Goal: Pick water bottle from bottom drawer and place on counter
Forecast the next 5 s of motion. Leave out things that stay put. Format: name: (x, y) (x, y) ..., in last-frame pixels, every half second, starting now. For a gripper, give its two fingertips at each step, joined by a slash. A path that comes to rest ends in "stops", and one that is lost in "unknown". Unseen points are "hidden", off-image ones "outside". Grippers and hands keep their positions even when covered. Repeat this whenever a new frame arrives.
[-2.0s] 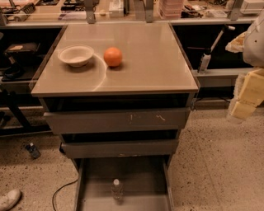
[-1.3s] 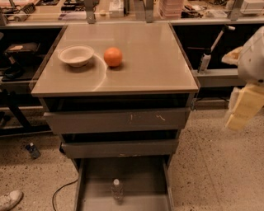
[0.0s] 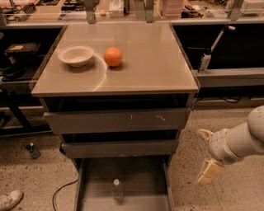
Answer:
robot gripper: (198, 131)/(198, 183) (185, 140)/(187, 190) (172, 148)/(175, 196) (162, 155)/(165, 201) (158, 157)/(161, 203) (154, 159)/(156, 204) (147, 161)/(150, 203) (146, 161)/(149, 203) (143, 162)/(145, 202) (140, 162)/(142, 202) (134, 163)/(136, 202)

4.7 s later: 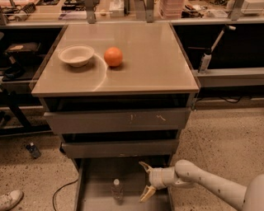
clear plastic water bottle: (117, 190) (117, 190) (117, 190) (117, 190) (117, 190) (117, 190) (117, 191) (117, 192) (117, 194) (117, 196) (119, 198)
robot gripper: (139, 162)/(141, 202) (132, 164)/(133, 202) (124, 165)/(126, 203) (119, 168)/(122, 205) (117, 171)/(120, 205) (117, 175)/(118, 201) (116, 179)/(116, 197) (116, 181)/(115, 196) (116, 183)/(115, 199) (117, 185)/(116, 202) (119, 187)/(118, 205)

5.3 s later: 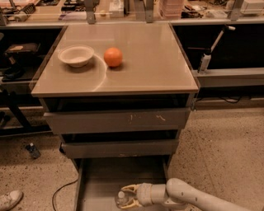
clear plastic water bottle: (121, 200) (125, 196) (129, 192) (132, 188) (134, 183) (138, 176) (142, 169) (146, 167) (154, 161) (158, 157) (161, 155)
robot gripper: (121, 189)/(121, 207) (125, 186)/(125, 205) (128, 182)/(127, 201) (132, 178)/(129, 197) (135, 173)/(132, 193) (139, 165)/(135, 185) (144, 157)/(139, 176) (147, 154)/(143, 174) (156, 147)/(152, 169) (159, 143)/(155, 166) (163, 141)/(158, 164)

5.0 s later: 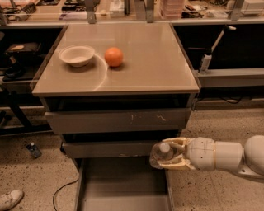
clear plastic water bottle: (161, 155) (165, 142) (168, 133) (170, 118) (174, 98) (178, 94) (181, 89) (181, 73) (182, 56) (177, 54) (173, 49)
robot gripper: (163, 141)/(158, 164) (166, 128)/(162, 153) (169, 117)/(165, 143) (172, 103)/(167, 128) (178, 84)/(172, 108) (183, 78)/(175, 103) (188, 72)/(178, 99) (189, 56)/(179, 82) (190, 40)/(180, 65) (184, 38)/(175, 62) (181, 35)/(172, 55)

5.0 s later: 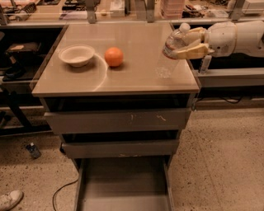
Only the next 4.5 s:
clear plastic water bottle: (173, 49) (170, 45) (167, 49) (164, 52) (161, 54) (160, 54) stops
robot gripper: (181, 35)/(172, 55) (177, 31)/(170, 50) (172, 33)/(167, 51) (168, 35)/(164, 53) (163, 37)/(159, 54) (161, 38)/(158, 55) stops

